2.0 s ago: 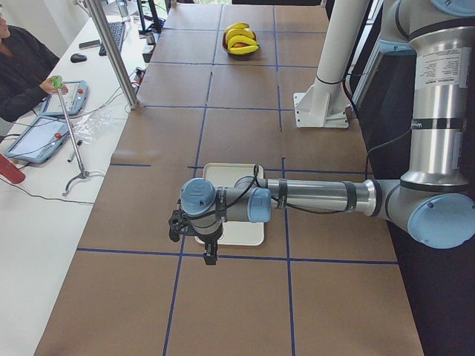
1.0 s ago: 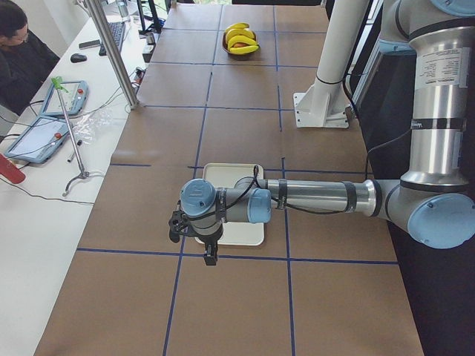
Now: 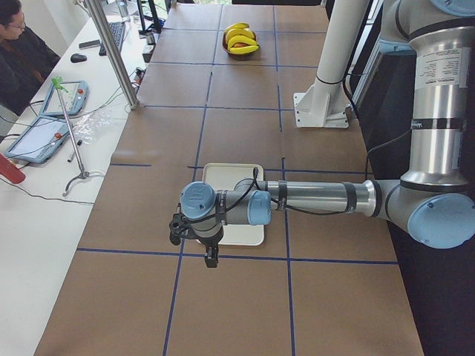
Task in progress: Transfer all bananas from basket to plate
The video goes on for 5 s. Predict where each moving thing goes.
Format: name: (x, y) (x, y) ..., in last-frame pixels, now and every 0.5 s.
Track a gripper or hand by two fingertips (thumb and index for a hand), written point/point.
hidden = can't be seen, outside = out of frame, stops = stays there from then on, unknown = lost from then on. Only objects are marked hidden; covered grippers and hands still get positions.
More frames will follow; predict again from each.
hand on the left: outside outside (63, 69)/(69, 69) (78, 53)/(84, 52) (84, 47)/(91, 46) (85, 46)/(92, 48) (82, 46)/(87, 49) (80, 47)/(83, 50) (80, 46)/(84, 49) (83, 44)/(88, 46) (85, 43)/(93, 43)
robot's right gripper: outside outside (234, 3)/outside (240, 12)/(235, 6) (244, 20)/(238, 14) (245, 23)/(239, 18) (246, 27)/(240, 21) stops

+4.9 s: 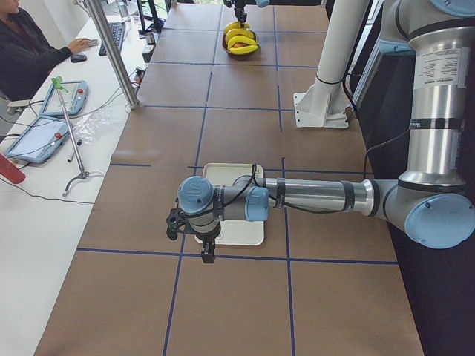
yellow banana: (237, 26) (234, 20) (232, 13) (226, 11) (225, 15) (233, 32) (241, 49) (245, 54) (248, 57) (251, 58) (253, 59)
robot's left gripper: (212, 257)/(215, 231) (212, 257)/(215, 230) (212, 256)/(214, 230) (208, 244)/(211, 218) (199, 209)/(202, 185) (198, 167)/(198, 145) (199, 122)/(196, 101) (214, 92)/(208, 72) (229, 73)/(223, 54) (237, 70)/(231, 51) (242, 68)/(237, 49)
robot's right gripper: (243, 28)/(240, 25) (241, 21)/(238, 19) (238, 14)/(235, 12) (231, 7)/(229, 6) (229, 14)/(228, 14) (236, 33)/(235, 33) (246, 54)/(245, 53) (250, 58)/(250, 58) (255, 61)/(254, 61) stops

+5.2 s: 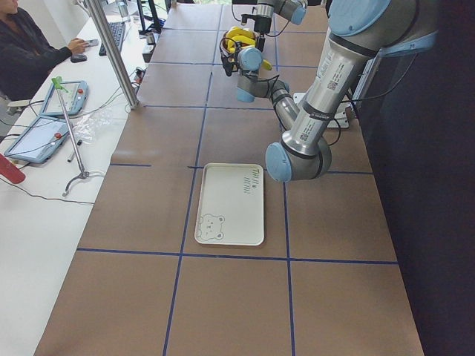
yellow banana: (254, 59) (254, 59) (254, 60) (246, 85) (238, 109) (230, 134) (228, 165) (228, 197) (227, 218) (226, 223) (226, 223)
robot's left gripper: (242, 67)/(237, 50) (241, 63)/(238, 54) (241, 62)/(238, 54) (236, 68)/(234, 60) (223, 93)/(220, 85) (219, 134)/(217, 126) (218, 184)/(217, 176) (215, 212)/(215, 205) (216, 221)/(215, 214) (213, 224)/(211, 207) (205, 220)/(204, 203)
robot's right gripper: (257, 62)/(256, 62) (257, 62)/(256, 62) (258, 60)/(257, 60) (260, 53)/(257, 54) (253, 48)/(252, 47) (246, 46)/(247, 44) (245, 47)/(246, 44) (245, 47)/(246, 45) (244, 47)/(245, 44) (243, 45)/(245, 43) (241, 44)/(243, 41)

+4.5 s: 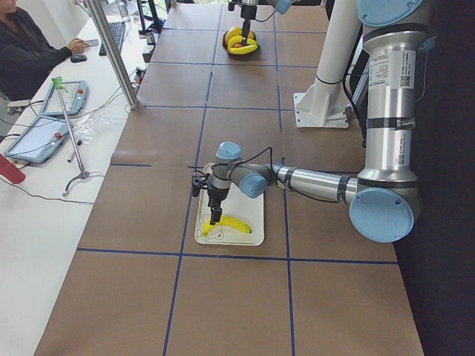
robot's left gripper: (213, 224)/(211, 207) (205, 220)/(204, 203) (187, 221)/(193, 204) (187, 211)/(194, 194) (191, 200)/(196, 182) (198, 190)/(200, 173) (202, 185)/(203, 167) stops
robot's right gripper: (243, 45)/(245, 43) (241, 44)/(243, 41) (237, 39)/(239, 35) (233, 28)/(232, 21) (237, 20)/(234, 13) (241, 20)/(237, 14) (239, 24)/(236, 19) (242, 29)/(239, 24) (246, 33)/(242, 28) (247, 35)/(243, 30) (247, 35)/(244, 31)

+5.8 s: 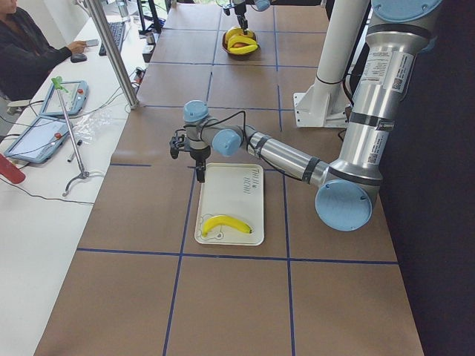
yellow banana: (239, 33) (236, 27) (231, 32) (227, 39) (229, 50) (235, 59) (239, 64) (241, 66) stops
robot's left gripper: (203, 182)/(204, 164) (202, 182)/(203, 165) (201, 176)/(202, 159) (204, 155)/(204, 139) (201, 134)/(199, 116) (202, 118)/(198, 99) (218, 94)/(211, 75) (230, 81)/(224, 63) (236, 75)/(230, 57) (238, 72)/(233, 56) (236, 70)/(233, 60)
robot's right gripper: (246, 34)/(244, 32) (243, 27)/(241, 25) (238, 23)/(236, 22) (233, 38)/(232, 37) (238, 54)/(237, 53) (246, 69)/(245, 68) (248, 72)/(247, 70) (250, 73)/(249, 71) stops

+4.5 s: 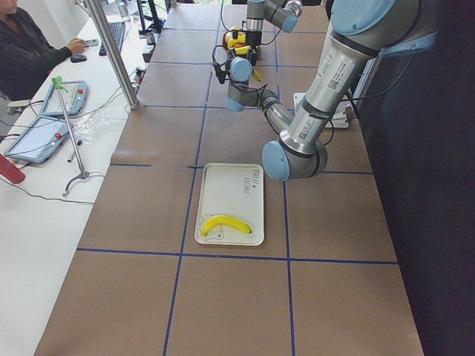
yellow banana: (243, 67) (244, 67) (244, 68) (236, 83) (227, 105) (219, 140) (220, 168) (225, 191) (228, 201) (229, 204) (230, 205)
robot's left gripper: (238, 72)/(233, 56) (236, 70)/(233, 60) (236, 69)/(233, 62) (231, 75)/(229, 67) (219, 100)/(217, 93) (208, 137)/(205, 129) (214, 176)/(212, 168) (221, 195)/(219, 187) (223, 204)/(221, 195) (224, 205)/(220, 186) (223, 179)/(218, 159)
robot's right gripper: (251, 74)/(250, 72) (252, 74)/(250, 72) (252, 73)/(250, 71) (254, 67)/(251, 64) (256, 59)/(253, 57) (254, 57)/(252, 55) (253, 57)/(251, 54) (253, 57)/(251, 54) (253, 57)/(251, 54) (249, 53)/(248, 50) (243, 43)/(242, 39)

